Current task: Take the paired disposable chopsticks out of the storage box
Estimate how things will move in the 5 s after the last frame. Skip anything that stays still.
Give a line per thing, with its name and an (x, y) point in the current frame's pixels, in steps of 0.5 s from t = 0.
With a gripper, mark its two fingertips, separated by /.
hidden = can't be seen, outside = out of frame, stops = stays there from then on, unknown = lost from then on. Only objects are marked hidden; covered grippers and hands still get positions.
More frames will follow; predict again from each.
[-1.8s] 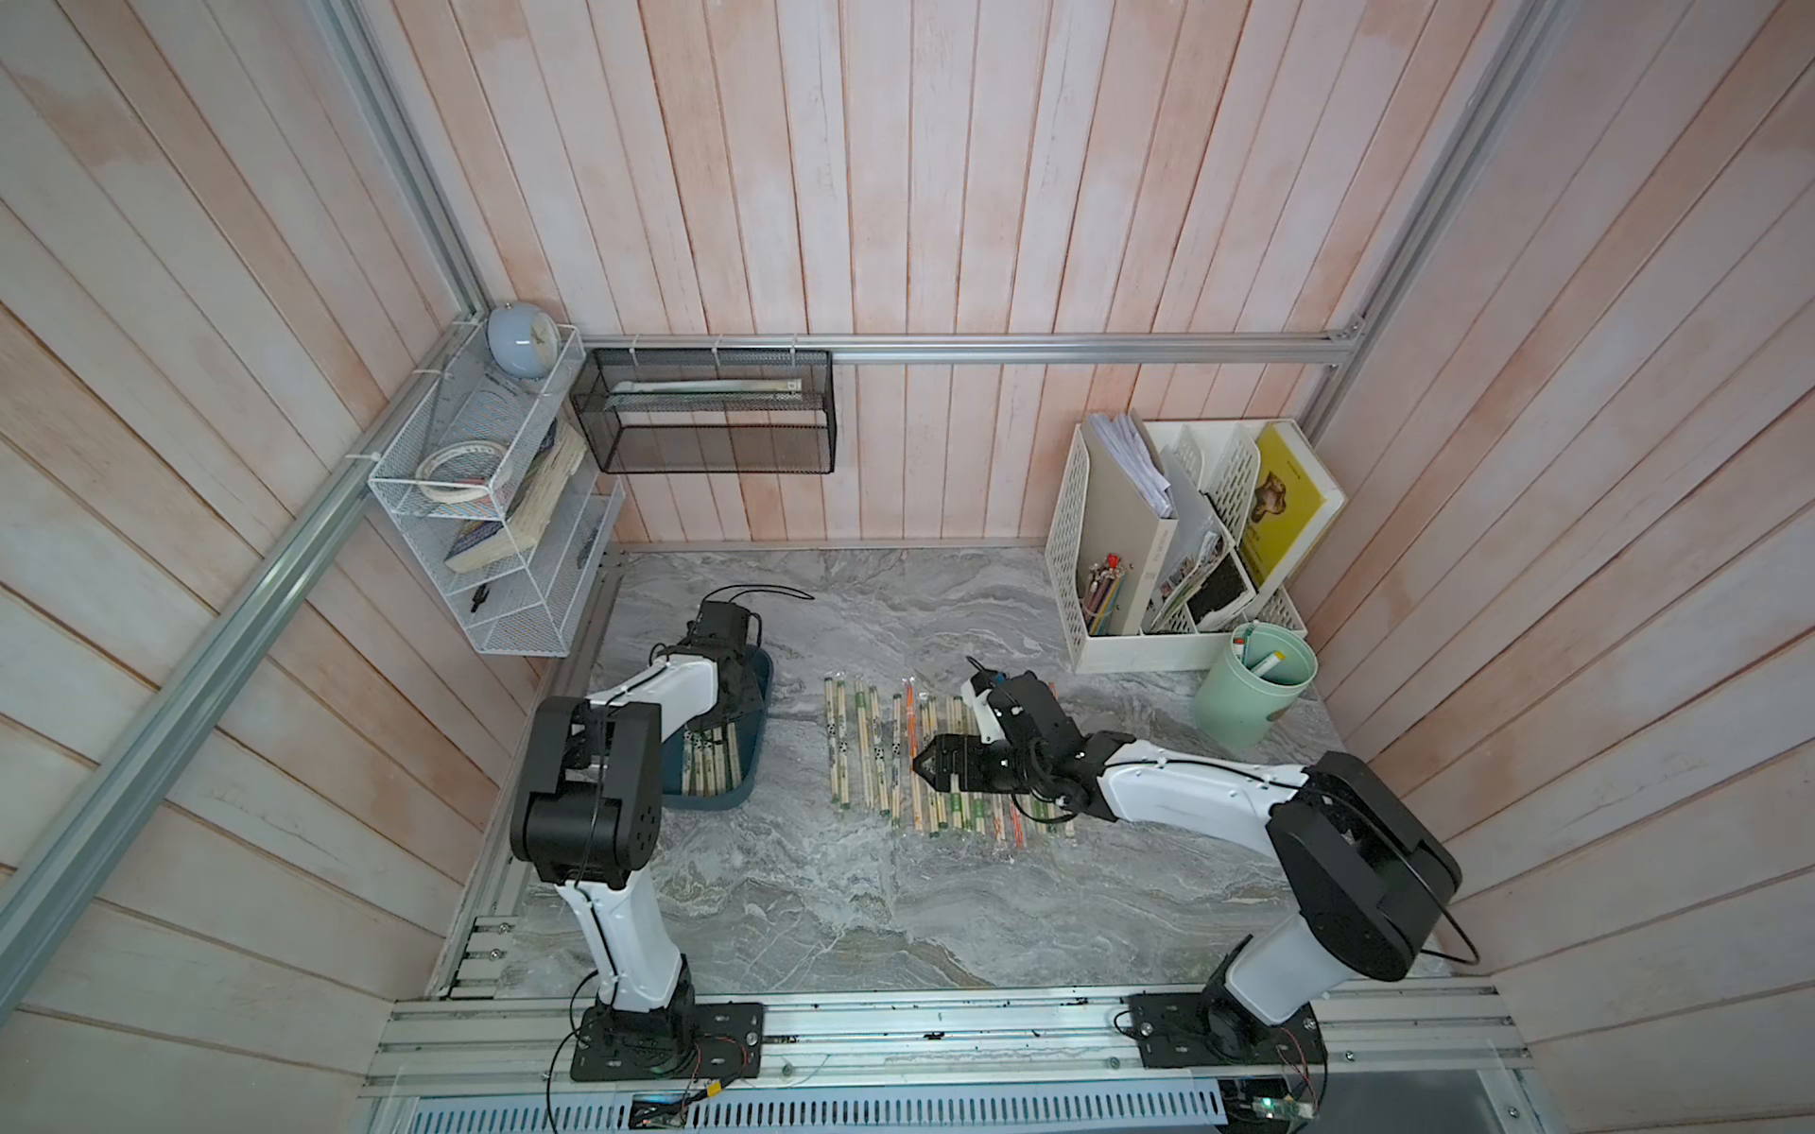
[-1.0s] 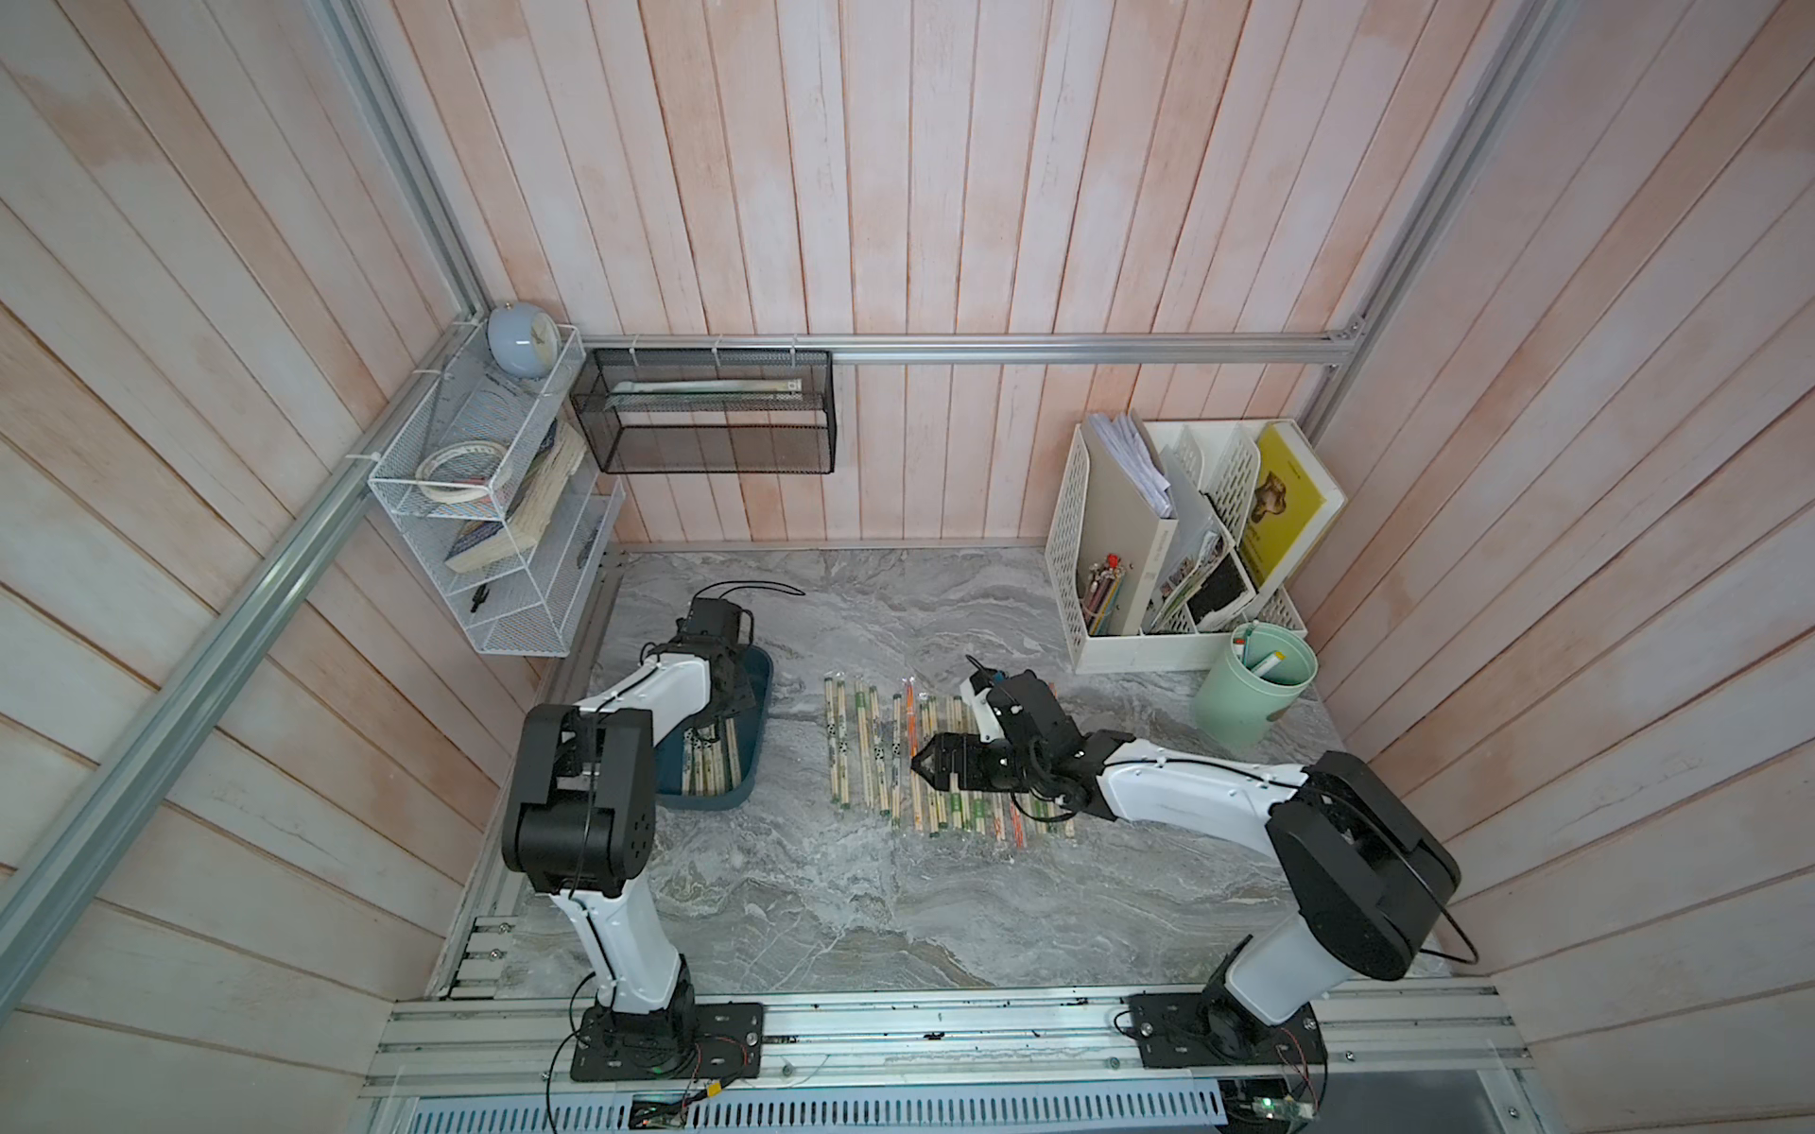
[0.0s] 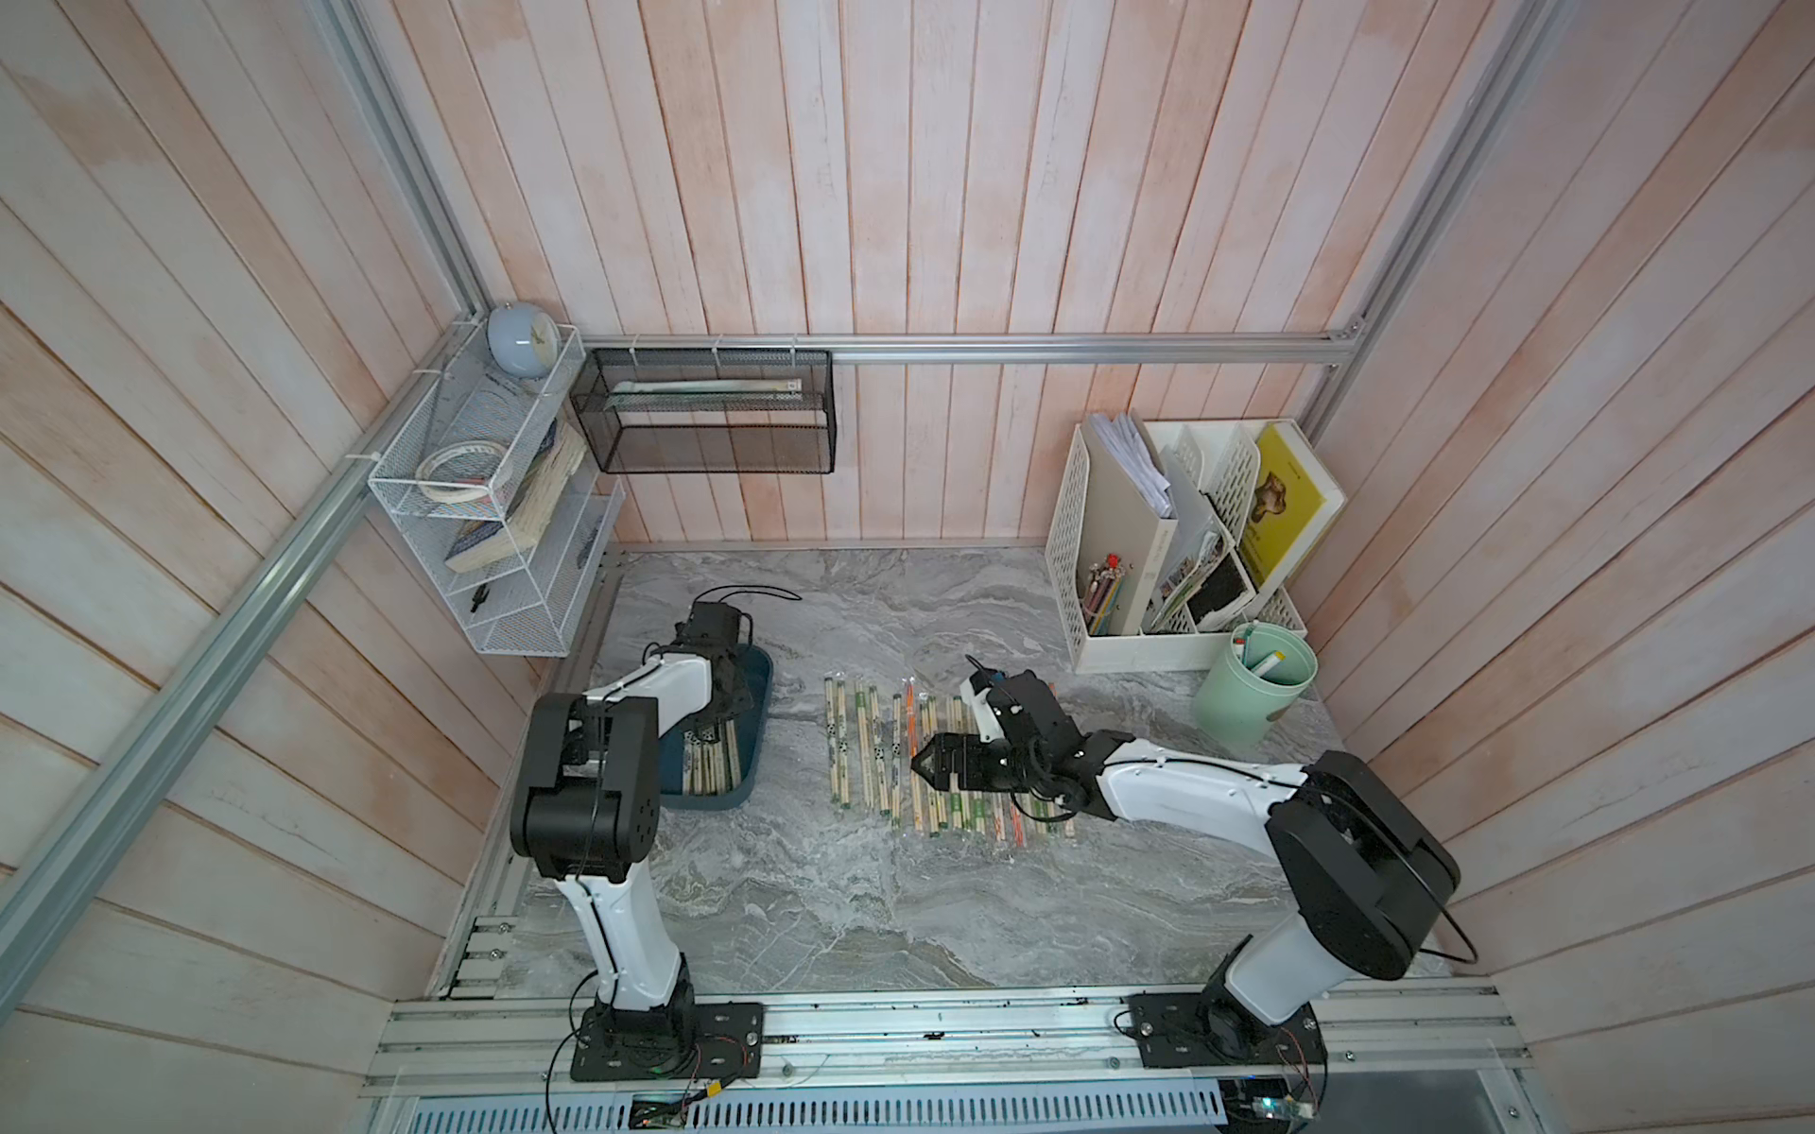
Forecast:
wrapped chopstick pair: (700, 737) (698, 737) (700, 736) (703, 735) (715, 730) (715, 729) (712, 726) (713, 726) (713, 726) (714, 726) (739, 728)

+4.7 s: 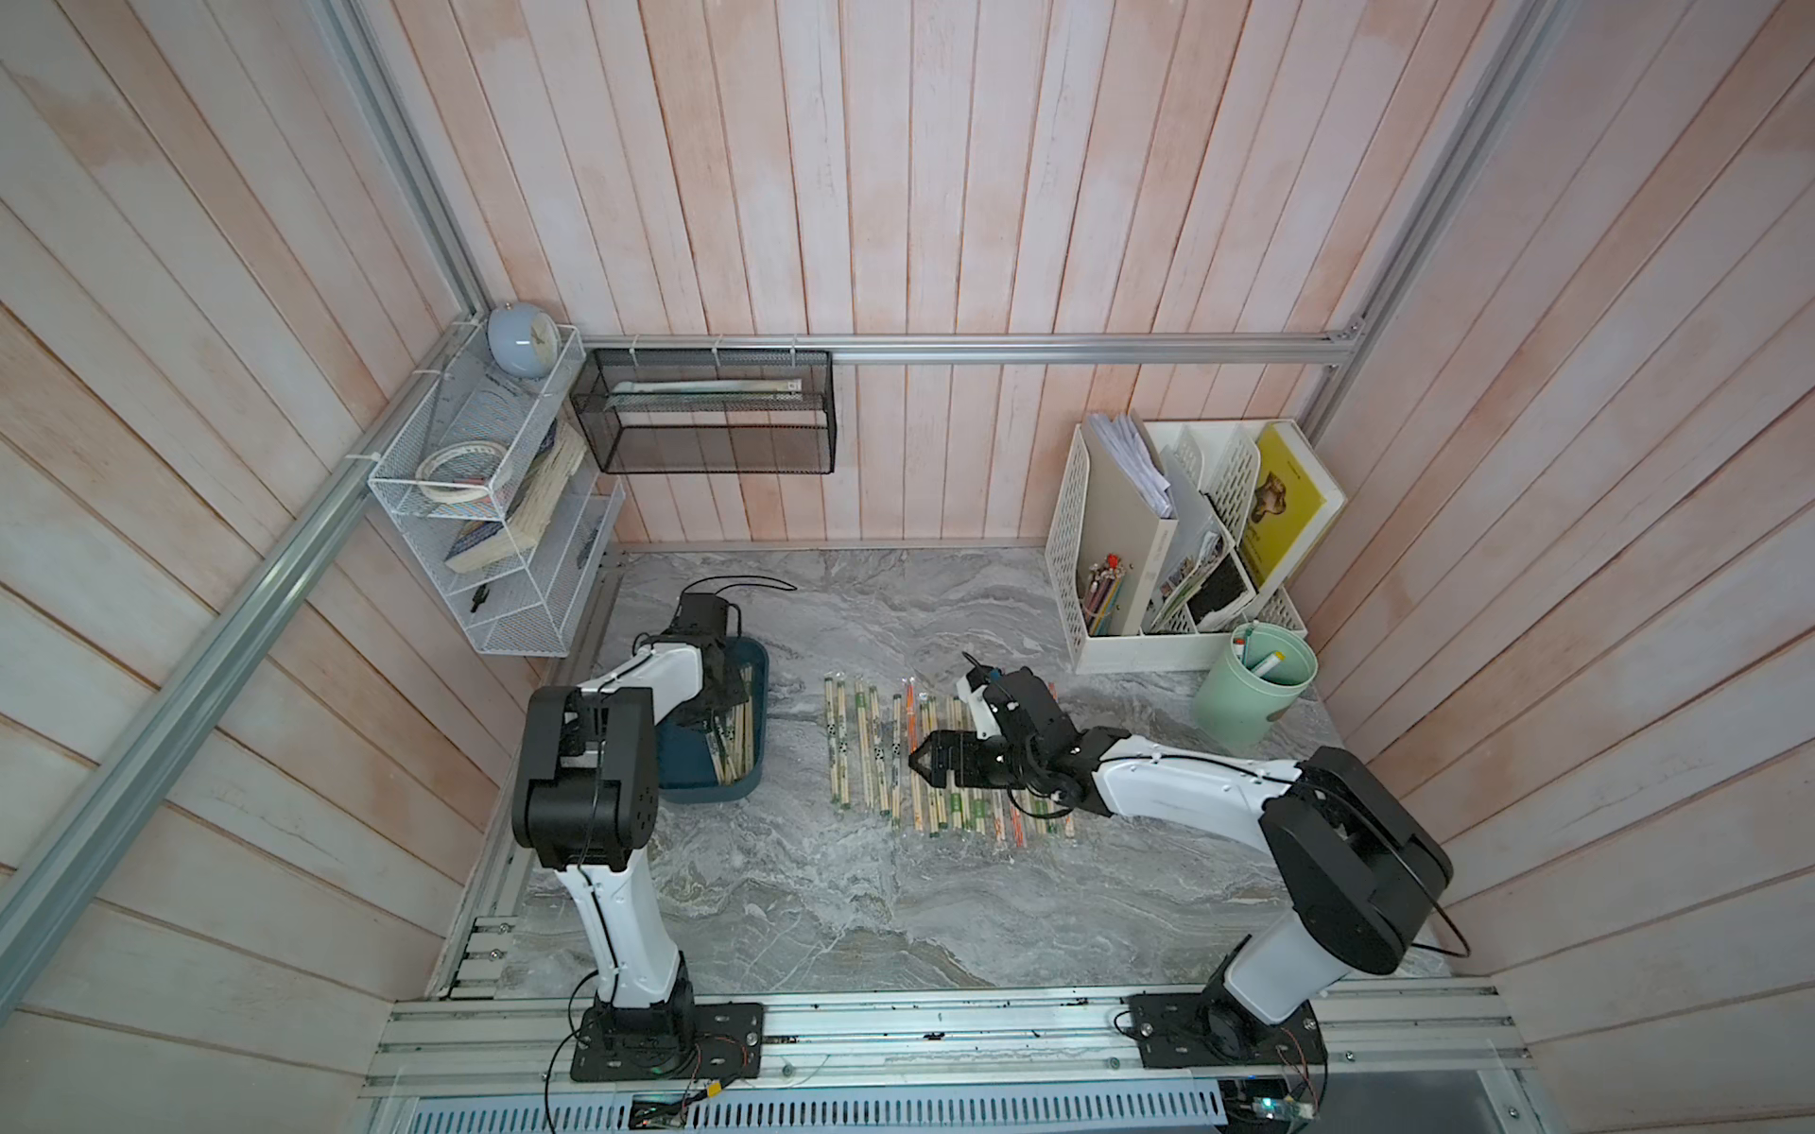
wrapped chopstick pair: (715, 726) (756, 729) (797, 733) (814, 736) stops
wrapped chopstick pair: (723, 726) (723, 726) (723, 726) (721, 726) (717, 726) (715, 726) (716, 726) (722, 716) (751, 715) (788, 731) (788, 734)
wrapped chopstick pair: (732, 726) (732, 726) (732, 726) (732, 726) (732, 726) (732, 726) (732, 726) (732, 726) (731, 726) (715, 727) (688, 727)
wrapped chopstick pair: (746, 723) (746, 723) (746, 723) (746, 723) (746, 723) (746, 723) (746, 723) (746, 723) (746, 723) (733, 723) (706, 722)
wrapped chopstick pair: (735, 729) (735, 729) (735, 729) (735, 729) (735, 729) (735, 729) (735, 729) (735, 729) (735, 729) (722, 729) (695, 729)
robot's left gripper: (713, 705)/(716, 705) (732, 653)/(734, 653) (806, 687)/(809, 687) (804, 714)/(820, 711) (746, 667)/(778, 655) (697, 703)/(725, 691) (702, 723)/(706, 722) (702, 712)/(704, 711) (773, 663)/(774, 662) (780, 711)/(812, 707) (679, 694)/(711, 680)
robot's right gripper: (911, 761)/(962, 763) (911, 758)/(962, 761) (925, 749)/(977, 750) (932, 753)/(985, 754) (917, 731)/(970, 733) (880, 700)/(930, 703) stops

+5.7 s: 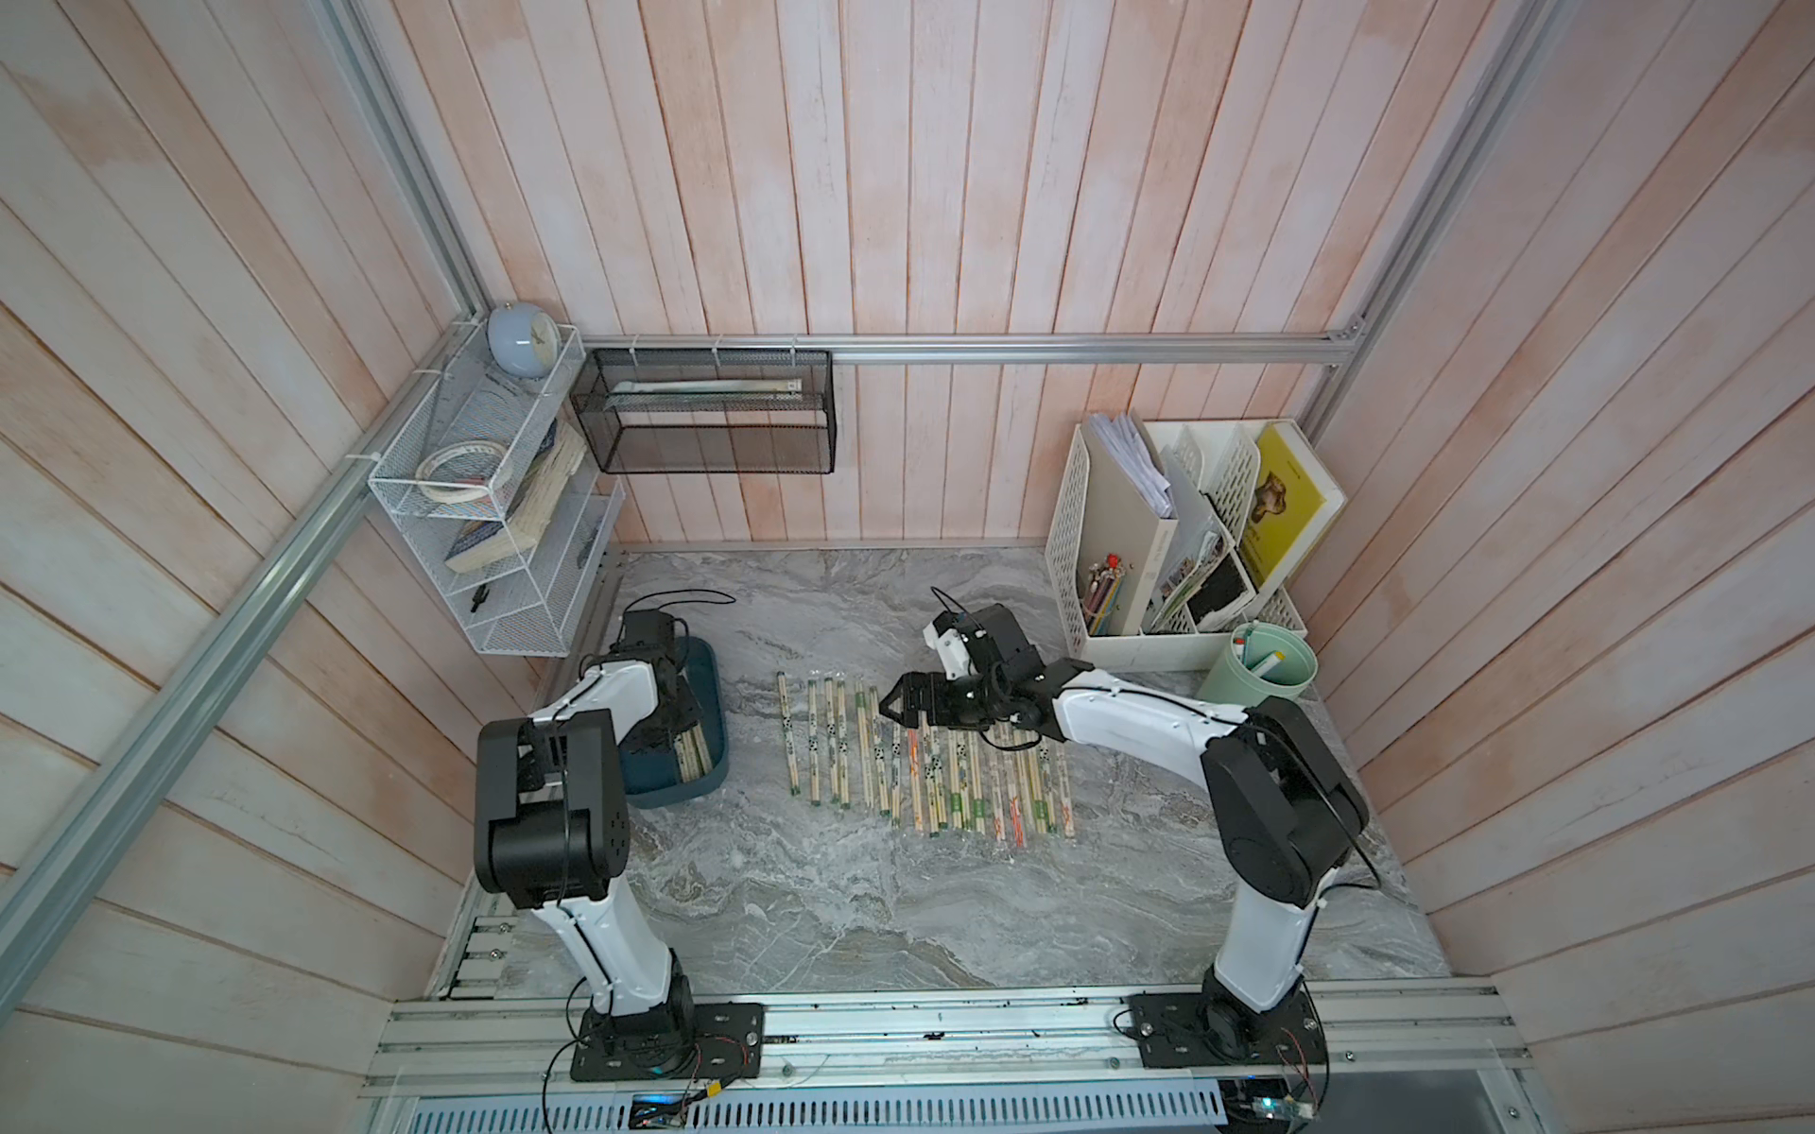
wrapped chopstick pair: (681, 726) (690, 716) (700, 706) (731, 712) (768, 730) stops
robot's left gripper: (654, 736)/(677, 724) (663, 731)/(671, 727) (665, 720)/(666, 719) (750, 674)/(750, 674) (755, 719)/(785, 711) (643, 700)/(677, 681) (661, 734)/(689, 719) (672, 720)/(674, 718) (669, 701)/(669, 701) (678, 703)/(698, 693) (689, 704)/(706, 697)

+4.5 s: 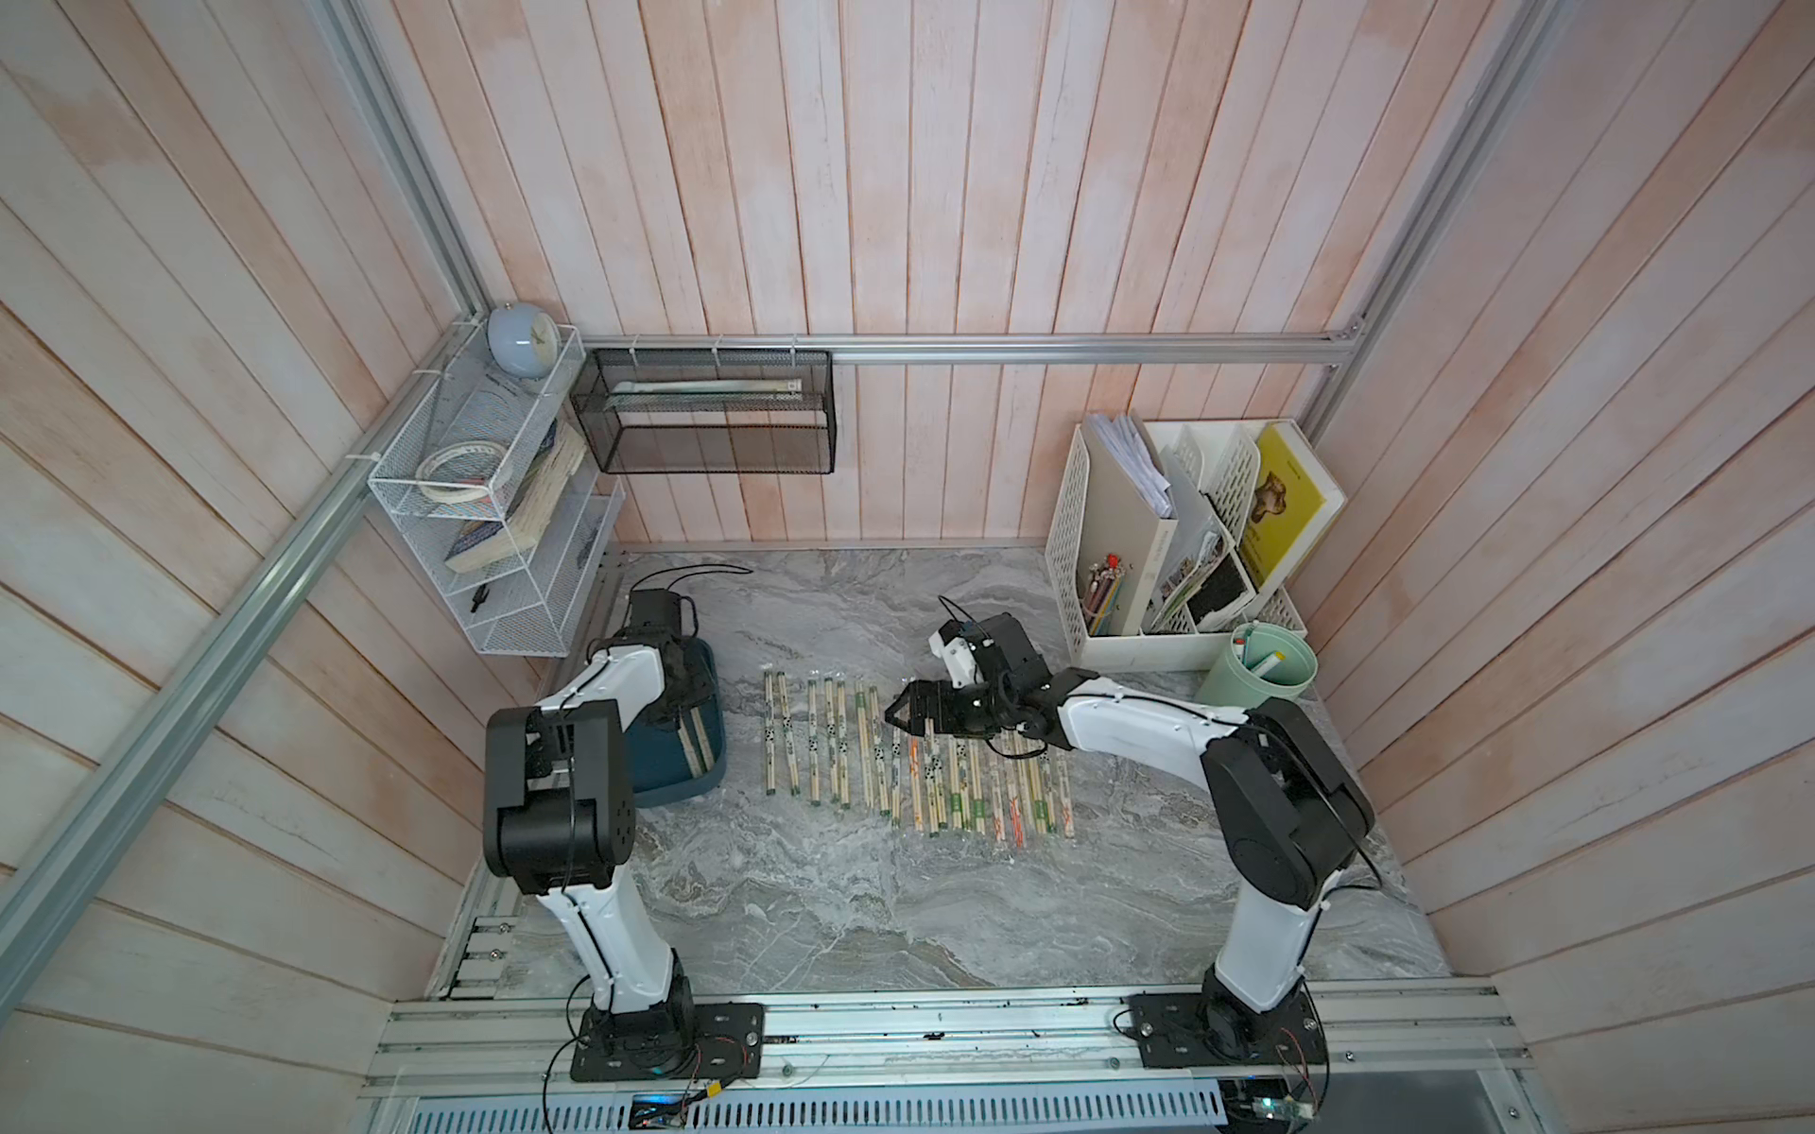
wrapped chopstick pair: (698, 720) (702, 718) (706, 717) (713, 692) (743, 720) (757, 739) stops
robot's left gripper: (678, 703)/(698, 693) (689, 704)/(706, 697) (697, 694)/(697, 694) (687, 644)/(687, 644) (760, 673)/(760, 673) (705, 663)/(753, 648) (658, 723)/(699, 701) (679, 705)/(679, 705) (673, 697)/(673, 697) (677, 661)/(677, 661) (663, 688)/(696, 673)

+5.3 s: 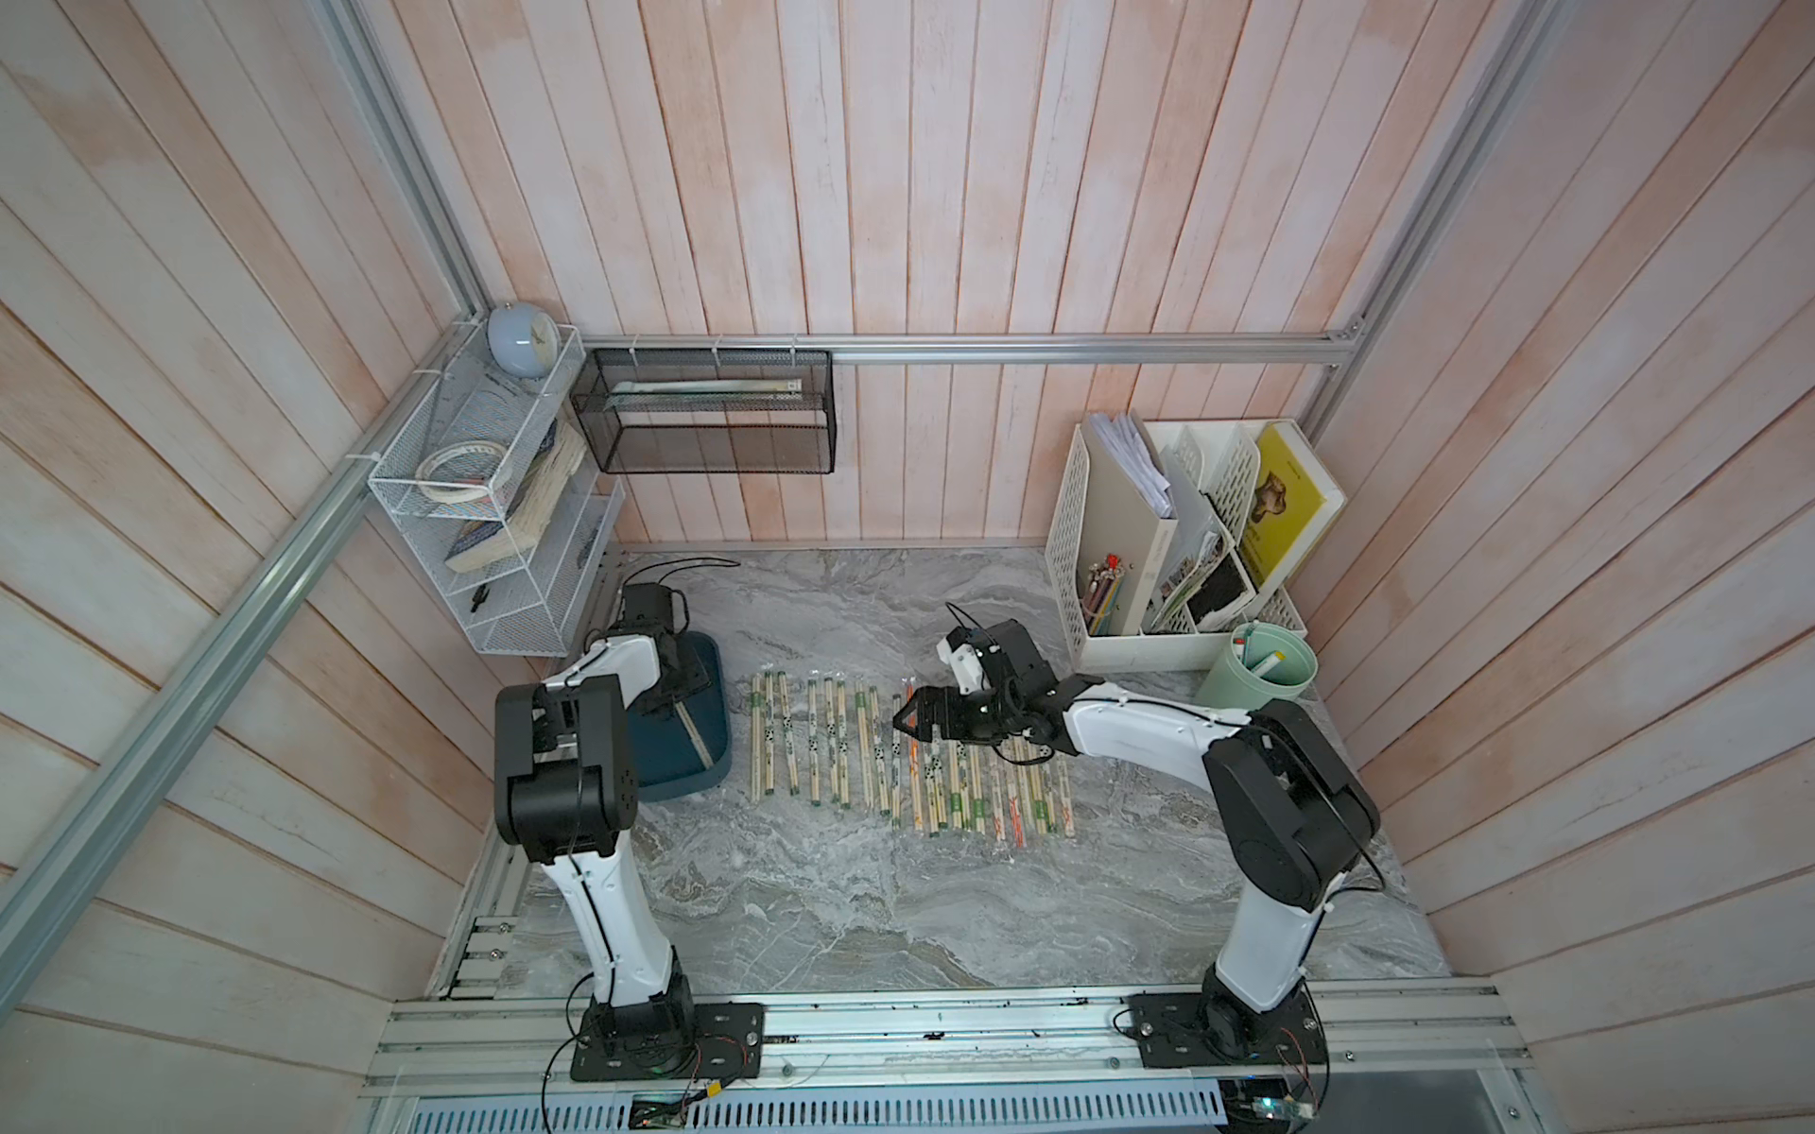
robot's left gripper: (663, 698)/(695, 682) (669, 680)/(669, 680) (657, 659)/(657, 659) (668, 694)/(699, 683) (686, 678)/(686, 678) (681, 668)/(681, 668) (680, 694)/(710, 686) (693, 701)/(693, 701) (696, 707)/(696, 707) (692, 680)/(692, 680) (672, 670)/(705, 657)

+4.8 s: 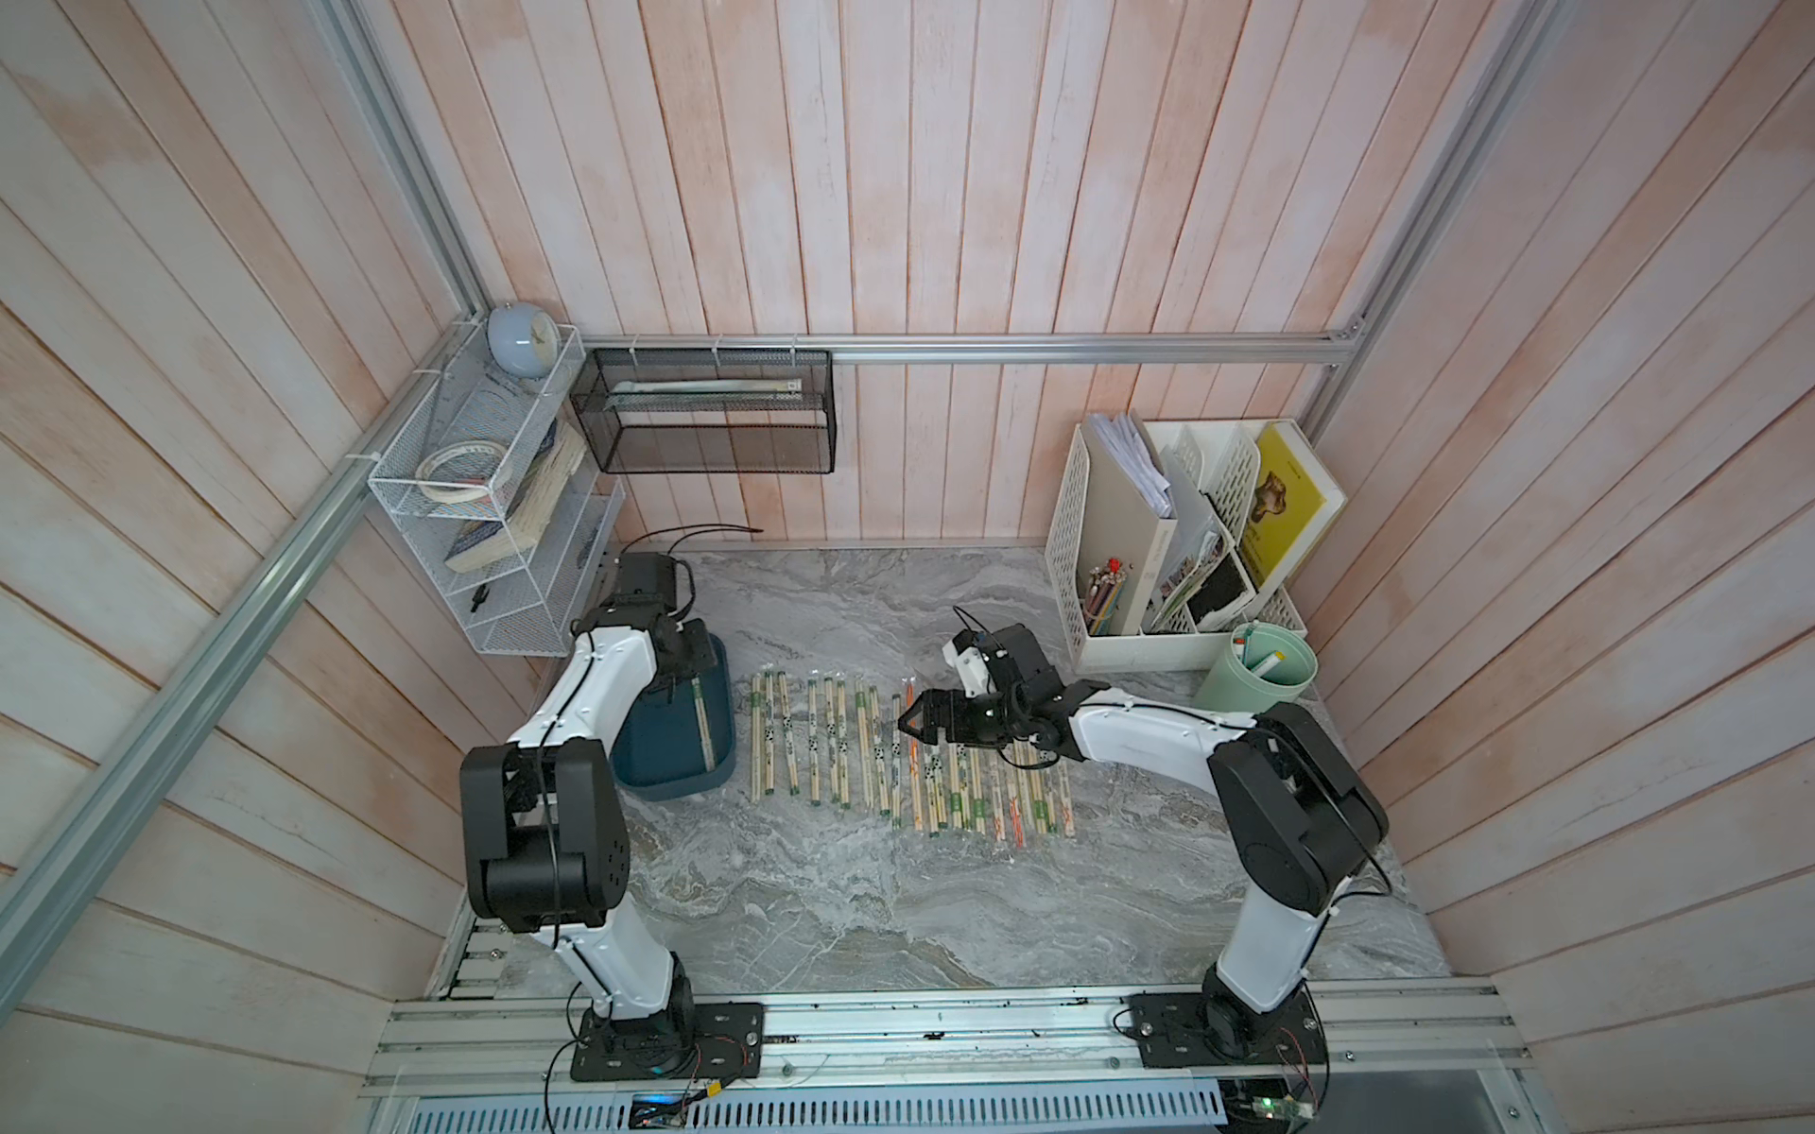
teal storage box: (675, 714) (675, 714) (676, 713) (677, 712) (678, 712) (678, 712) (707, 741) (728, 753) (746, 760) (763, 751) (757, 768)
wrapped chopstick pair: (814, 740) (814, 740) (814, 740) (814, 740) (814, 740) (814, 740) (816, 740) (823, 741) (831, 743) (848, 743) (851, 743)
wrapped chopstick pair: (788, 734) (788, 734) (788, 734) (788, 734) (788, 734) (788, 734) (793, 734) (807, 737) (822, 740) (842, 740) (842, 740)
wrapped chopstick pair: (768, 731) (768, 731) (768, 731) (768, 731) (768, 731) (768, 731) (782, 731) (799, 735) (817, 740) hidden hidden
wrapped chopstick pair: (700, 720) (700, 720) (699, 720) (698, 720) (698, 720) (698, 720) (725, 743) (747, 759) (766, 771) (774, 765) (788, 771)
robot's left gripper: (690, 665)/(691, 665) (671, 696)/(705, 684) (682, 695)/(703, 689) (695, 688)/(695, 688) (700, 678)/(701, 678) (655, 732)/(700, 705) (719, 788)/(764, 765) (724, 753)/(776, 719) (644, 703)/(689, 658) (618, 699)/(660, 651) (623, 701)/(663, 653)
robot's right gripper: (900, 724)/(946, 729) (898, 721)/(944, 726) (898, 721)/(944, 726) (897, 717)/(943, 722) (883, 694)/(928, 698) (805, 656)/(849, 654) (830, 689)/(875, 686) (832, 695)/(876, 690) (736, 742)/(779, 717) (744, 762)/(782, 738) (742, 783)/(770, 763)

